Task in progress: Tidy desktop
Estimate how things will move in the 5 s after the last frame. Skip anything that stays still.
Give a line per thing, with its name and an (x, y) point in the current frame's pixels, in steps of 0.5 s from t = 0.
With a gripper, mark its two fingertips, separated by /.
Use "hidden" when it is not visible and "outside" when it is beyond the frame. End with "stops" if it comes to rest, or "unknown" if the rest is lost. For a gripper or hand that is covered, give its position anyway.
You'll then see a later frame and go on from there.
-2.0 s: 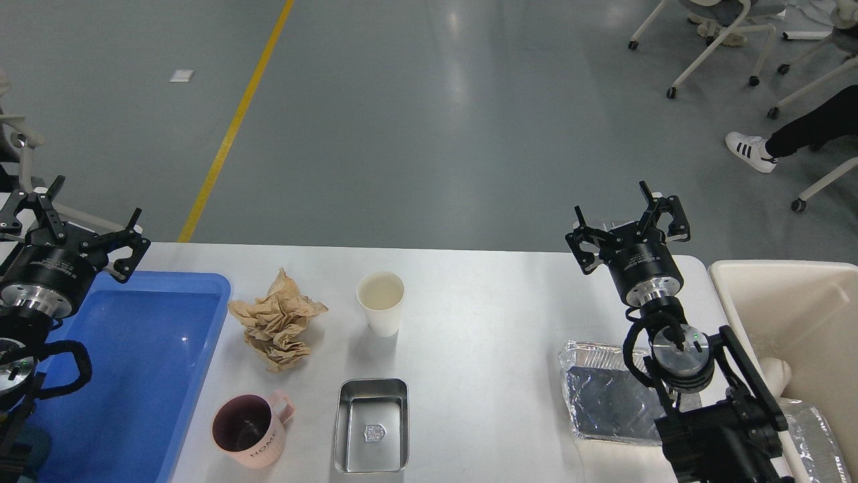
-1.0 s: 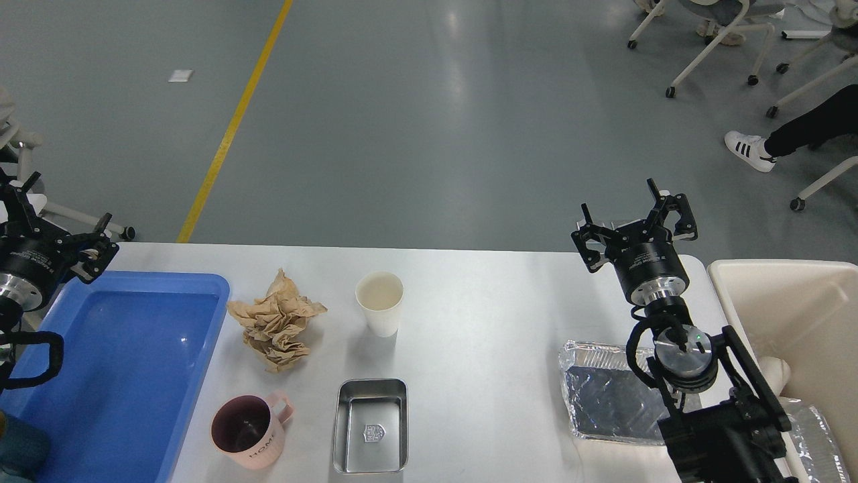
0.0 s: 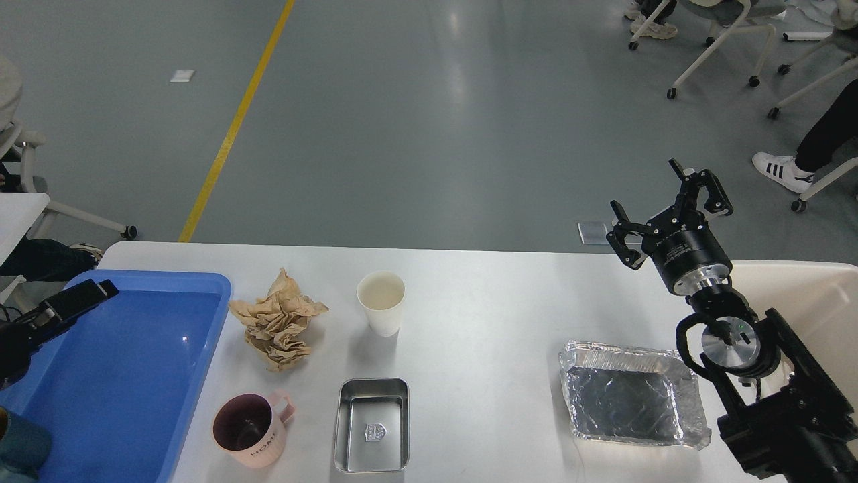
pink mug: (251, 429) (251, 429) (251, 429) (251, 429) (251, 429) (239, 415) (220, 391) (143, 362) (39, 372) (53, 418) (84, 434)
robot's left gripper: (109, 287)/(62, 321) (84, 300)/(31, 333) (185, 343)/(135, 359) (210, 391)/(163, 406) (241, 421)/(202, 419) (228, 423)/(228, 423) (214, 410)/(214, 410) (112, 316)/(112, 316) outside (24, 420)/(17, 421) (68, 434)/(30, 444)

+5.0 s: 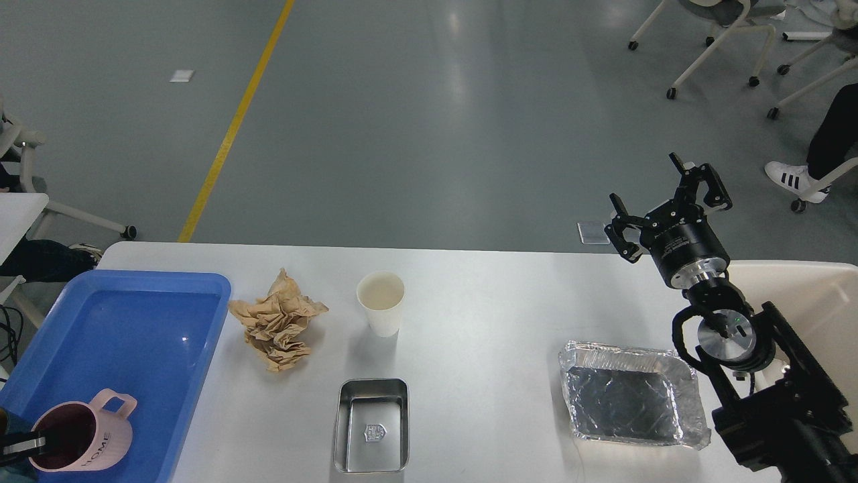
robot's left gripper: (65, 434)/(35, 442) (71, 410)/(11, 429) (90, 306)/(37, 317) (125, 265)/(76, 273) (158, 280)/(113, 289) (174, 293)/(130, 303) (252, 325)/(212, 338) (327, 389)/(285, 399) (362, 400)/(329, 406) (359, 421)/(348, 422) (346, 421)/(346, 421)

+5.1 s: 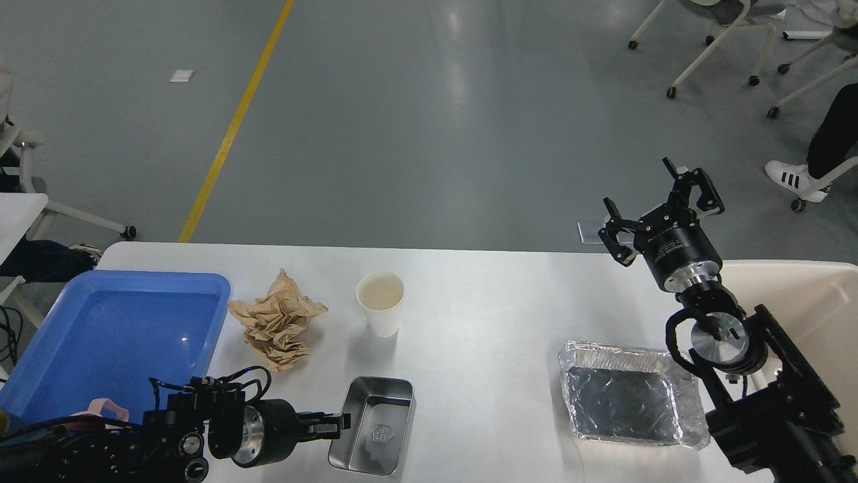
small steel tray: (371, 427) (361, 376) (332, 310) (261, 265) (102, 274) (99, 293) (119, 318) (122, 321) stops
robot's left gripper: (347, 417)/(347, 417) (331, 358)/(331, 357) (323, 301)/(321, 301) (230, 250)/(229, 250) (62, 285)/(61, 286) (68, 307)/(64, 310) (101, 326)/(74, 346) (126, 326)/(84, 359) (116, 326)/(71, 360) stops
robot's right gripper: (662, 155)/(609, 192) (661, 152)/(608, 189) (655, 152)/(602, 188) (655, 152)/(602, 188) (650, 156)/(597, 192) (649, 158)/(597, 194) (649, 160)/(597, 195) (648, 161)/(596, 197) (644, 162)/(592, 197) stops

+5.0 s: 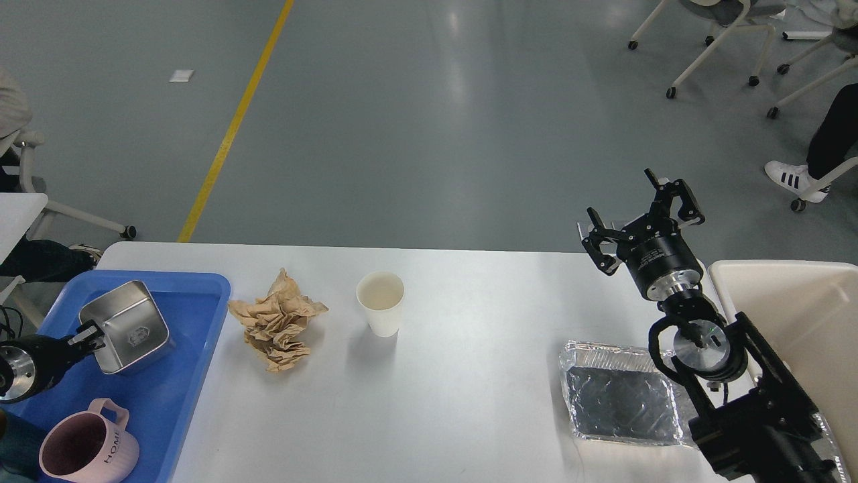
small steel tray: (126, 326) (126, 329) (124, 326) (115, 327) (113, 343) stops
robot's left gripper: (112, 327)/(67, 361) (112, 328)/(66, 362) (112, 327)/(66, 361) (98, 326)/(51, 361) (99, 324)/(52, 359) (61, 196)/(61, 250) (41, 126)/(97, 178) (34, 173)/(109, 207) (53, 187)/(125, 218) (88, 201)/(152, 234) (96, 209)/(158, 240)
robot's right gripper: (644, 167)/(592, 202) (644, 167)/(592, 202) (650, 170)/(598, 205) (649, 169)/(597, 204) (649, 169)/(597, 204) (648, 167)/(595, 203) (649, 167)/(597, 203) (651, 168)/(599, 203) (658, 164)/(607, 201) (640, 125)/(616, 173) (627, 230)/(663, 249)

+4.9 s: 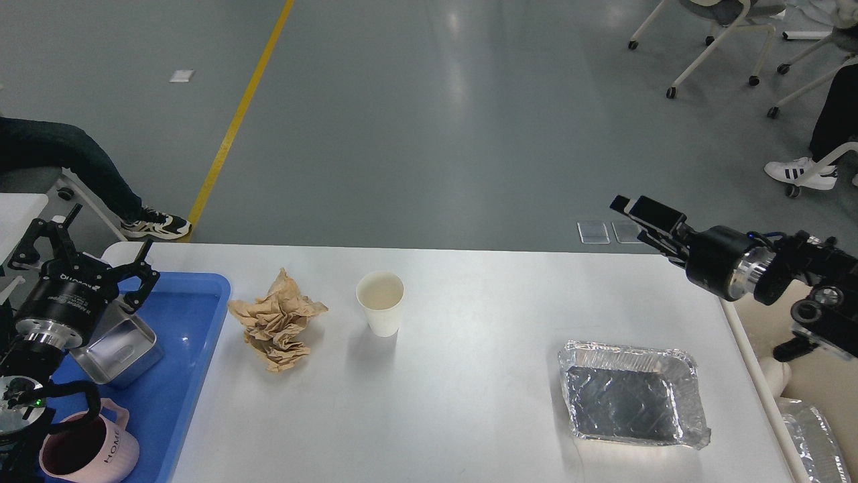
aluminium foil tray: (631, 393) (631, 393) (631, 393) (631, 393) (631, 393) (631, 393) (631, 394) (627, 392) (653, 310) (658, 265) (605, 267)
robot's left gripper: (90, 207)/(152, 239) (137, 210)/(193, 244) (137, 212)/(192, 247) (139, 215)/(193, 249) (136, 219)/(190, 254) (136, 220)/(190, 255) (132, 222)/(186, 257) (132, 225)/(185, 260) (108, 225)/(162, 262) stops
robot's right gripper: (611, 211)/(640, 236) (721, 259)/(772, 265) (802, 303)/outside (738, 349)/(794, 345) (693, 384)/(745, 384) (672, 405)/(710, 406) (671, 413)/(671, 413) (671, 412)/(671, 412) (688, 352)/(688, 352) (692, 298)/(692, 298) (662, 301)/(662, 301)

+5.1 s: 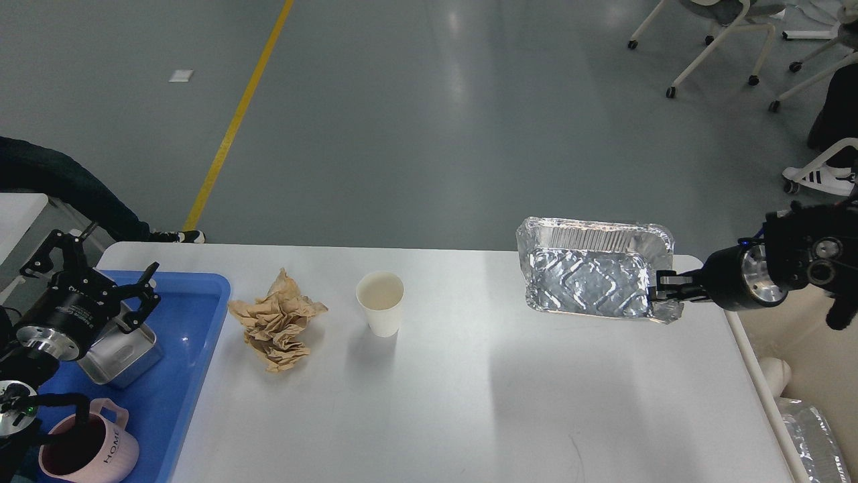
aluminium foil tray: (597, 268) (511, 248) (500, 254) (506, 260) (519, 258) (519, 260) (517, 262) (518, 266) stops
robot's left gripper: (103, 225)/(156, 262) (109, 231)/(161, 269) (98, 231)/(143, 274) (82, 221)/(60, 266) (119, 265)/(72, 286) (129, 235)/(83, 254) (243, 238)/(204, 257) (339, 271)/(298, 277) (358, 286)/(324, 292) (363, 290)/(338, 295) (366, 303)/(366, 303)
robot's right gripper: (647, 294)/(647, 294) (553, 268)/(553, 268) (550, 276)/(550, 276) (555, 280)/(555, 280) (571, 277)/(571, 277) (570, 281)/(570, 281) (566, 285)/(566, 285) (570, 289)/(570, 289) stops

